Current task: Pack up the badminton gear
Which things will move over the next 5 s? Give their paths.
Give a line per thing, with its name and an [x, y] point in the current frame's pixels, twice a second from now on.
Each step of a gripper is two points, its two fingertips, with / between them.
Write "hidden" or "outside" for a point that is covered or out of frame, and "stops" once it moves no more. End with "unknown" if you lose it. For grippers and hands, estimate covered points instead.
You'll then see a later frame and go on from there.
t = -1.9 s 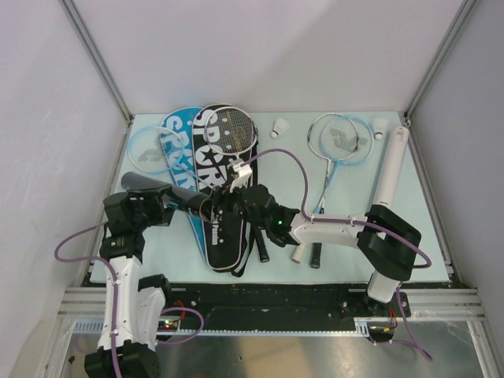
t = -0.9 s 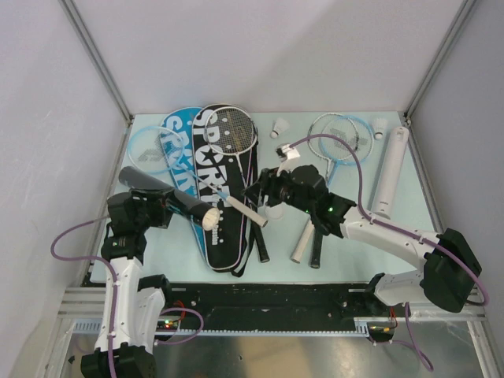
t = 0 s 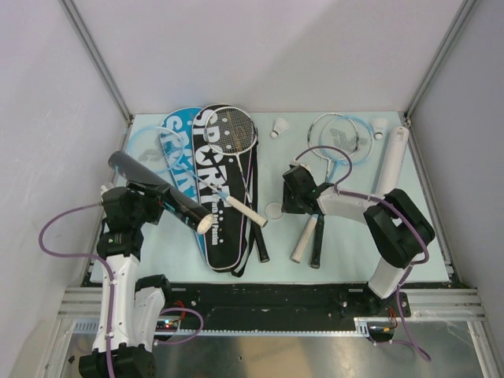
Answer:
black shuttlecock tube: [161, 192] [161, 192] [170, 197] [176, 202] stops
translucent round tube lid: [274, 210] [274, 209] [269, 200] [244, 200] [222, 204] [216, 211] [214, 218] [213, 220] [213, 218] [211, 218] [202, 223]
robot's left gripper: [163, 202]/[167, 185] [163, 202]/[167, 185] [169, 204]/[170, 186] [179, 210]/[176, 192] stops
robot's right gripper: [283, 209]/[289, 209] [284, 207]/[285, 207] [288, 203]/[288, 203] [252, 195]/[252, 195] [232, 197]/[232, 197] [228, 204]/[228, 204] [224, 212]/[224, 212] [223, 213]/[223, 213] [222, 209]/[222, 209] [214, 215]/[222, 211] [202, 223]/[214, 215]

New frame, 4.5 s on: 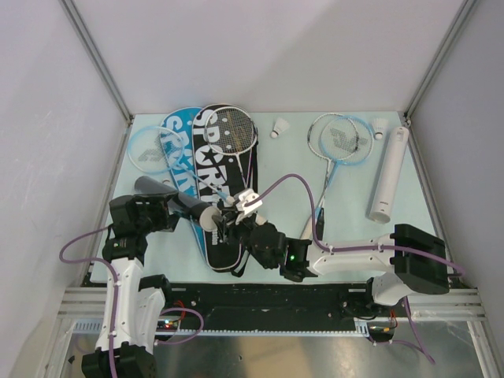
black shuttlecock tube: [178, 202] [178, 202] [175, 199] [173, 196] [172, 190] [180, 186] [183, 178] [214, 173] [264, 170] [282, 175] [283, 179]
translucent round tube lid: [211, 218] [201, 223] [189, 224] [182, 224] [192, 222] [191, 226] [210, 221] [223, 222] [264, 212] [284, 217] [286, 226]
robot's left gripper: [180, 211]/[176, 192] [179, 210]/[176, 191] [175, 207]/[172, 189] [173, 204]/[170, 185] [172, 198]/[171, 180] [178, 194]/[179, 176] [181, 186]/[186, 169] [206, 180]/[219, 168] [257, 172]/[274, 166] [275, 179]/[292, 174] [268, 184]/[292, 177]
robot's right gripper: [213, 216]/[221, 211] [201, 223]/[213, 215] [190, 224]/[204, 215] [184, 224]/[199, 215] [193, 224]/[215, 209] [193, 225]/[205, 215] [209, 223]/[228, 209] [251, 226]/[270, 212] [290, 211]/[312, 204] [306, 205]/[329, 202] [316, 195]/[339, 199]

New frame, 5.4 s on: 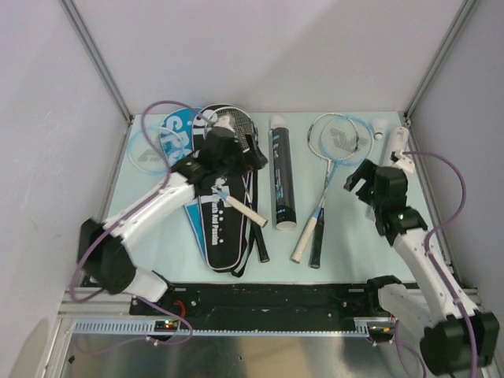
white shuttlecock tube: [390, 174] [390, 174] [390, 174] [389, 174] [383, 165] [312, 171] [253, 181] [228, 186] [219, 182] [209, 178] [206, 179]
clear round tube lid: hidden [380, 217] [380, 217] [380, 216] [382, 203] [336, 214] [296, 225] [279, 229] [277, 216] [272, 200] [270, 198]
robot's left gripper: [241, 167]/[265, 159] [192, 180]/[217, 176] [188, 184]/[215, 183] [184, 183]/[211, 182] [188, 184]/[214, 181] [207, 179]/[229, 172] [227, 189]/[241, 174] [227, 181]/[233, 167] [220, 180]/[224, 164] [209, 175]/[210, 159] [209, 176]/[207, 159]
robot's right gripper: [350, 178]/[373, 191] [384, 182]/[407, 197] [381, 178]/[403, 190] [381, 182]/[395, 190] [377, 168]/[393, 176] [314, 168]/[331, 169] [255, 192]/[270, 189] [235, 197]/[247, 192] [256, 189]/[272, 184] [285, 198]/[292, 195] [269, 200]/[274, 197]

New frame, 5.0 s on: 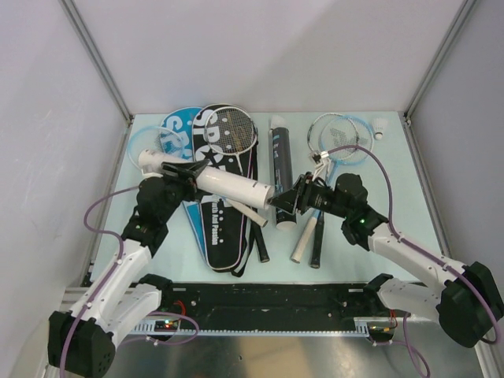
white shuttlecock tube: [206, 179] [201, 181] [196, 183] [191, 185] [186, 183] [181, 182] [178, 179] [177, 171] stops
clear round tube lid: [269, 198] hidden hidden hidden hidden [360, 219] stops
robot's left gripper: [209, 177]/[207, 160] [208, 177]/[206, 161] [195, 178]/[192, 162] [195, 184]/[196, 168] [188, 186]/[193, 171] [182, 181]/[191, 168] [177, 180]/[188, 167] [177, 170]/[189, 157] stops
robot's right gripper: [268, 200]/[272, 197] [273, 193]/[273, 193] [296, 184]/[296, 184] [349, 201]/[349, 201] [366, 217]/[370, 222] [380, 172]/[392, 181] [386, 134]/[401, 143] [383, 117]/[394, 129] [379, 115]/[386, 128] [380, 118]/[386, 126] [382, 129]/[386, 135]

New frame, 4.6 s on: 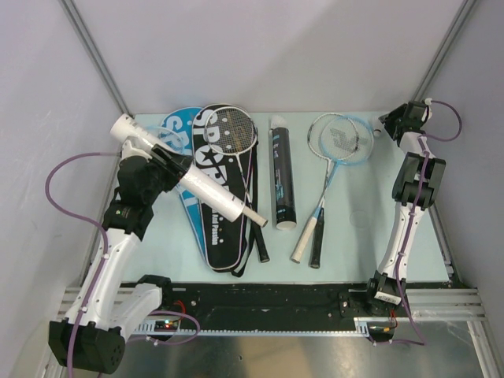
white shuttlecock tube: [178, 168] [176, 168] [176, 179] [179, 184] [183, 187] [195, 192] [198, 197] [203, 197] [202, 194] stops
white shuttlecock: [378, 125] [380, 139] [376, 160] [354, 190] [353, 191] [353, 191] [350, 189] [333, 172] [276, 187] [274, 186] [272, 187]
robot's left gripper: [178, 169]/[190, 156] [177, 168]/[188, 155] [178, 178]/[189, 166] [180, 184]/[193, 173] [185, 186]/[197, 175] [197, 192]/[202, 176] [199, 198]/[200, 179] [201, 199]/[197, 180] stops
robot's right gripper: [381, 119]/[386, 127] [384, 135]/[388, 140] [376, 159]/[381, 164] [351, 187]/[359, 195] [359, 184]/[373, 191] [356, 184]/[366, 190] [358, 185]/[358, 185] [327, 167]/[327, 167] [271, 193]/[271, 193] [267, 189]/[267, 189] [261, 192]/[261, 192]

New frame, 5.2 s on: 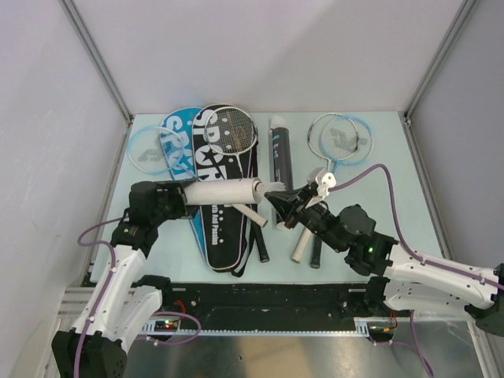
white shuttlecock tube: [202, 193] [202, 194] [202, 194] [202, 195] [201, 194] [195, 194] [186, 195] stops
robot's left gripper: [201, 198]/[195, 178] [203, 199]/[198, 179] [203, 199]/[198, 180] [203, 199]/[198, 180] [199, 198]/[195, 179] [191, 197]/[189, 178] [186, 197]/[187, 179] stops
robot's right gripper: [266, 193]/[266, 193] [257, 197]/[257, 197] [247, 196]/[247, 196] [245, 196]/[245, 196] [254, 196]/[263, 189] [285, 164]/[299, 162] [290, 107]/[306, 108] [276, 115]/[291, 120] [277, 115]/[287, 125] [283, 118]/[288, 124] [296, 103]/[300, 108]

